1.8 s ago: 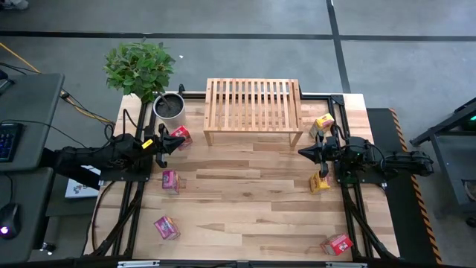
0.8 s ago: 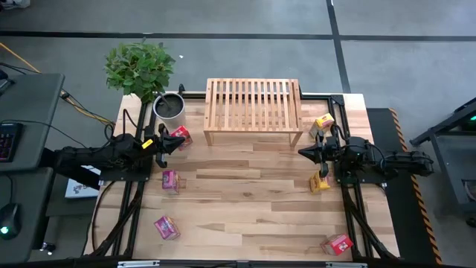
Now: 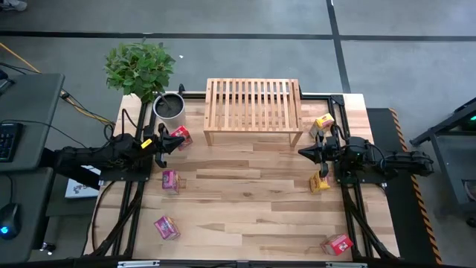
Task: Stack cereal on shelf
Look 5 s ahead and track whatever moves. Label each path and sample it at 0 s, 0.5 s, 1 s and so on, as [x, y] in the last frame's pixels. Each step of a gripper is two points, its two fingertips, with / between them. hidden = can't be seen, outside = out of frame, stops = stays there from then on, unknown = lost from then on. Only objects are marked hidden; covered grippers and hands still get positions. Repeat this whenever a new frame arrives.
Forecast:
red cereal box: [181, 138] [181, 138] [181, 138] [181, 138] [181, 138] [181, 138] [181, 138] [181, 138] [182, 139] [183, 140] [198, 121]
robot's left gripper: [185, 139]/[185, 139] [185, 133]/[186, 134] [171, 127]/[179, 136] [171, 125]/[180, 133] [174, 127]/[183, 136] [177, 124]/[185, 133] [175, 130]/[184, 138] [173, 133]/[183, 140] [175, 136]/[182, 143] [176, 140]/[179, 143] [187, 124]/[189, 128]

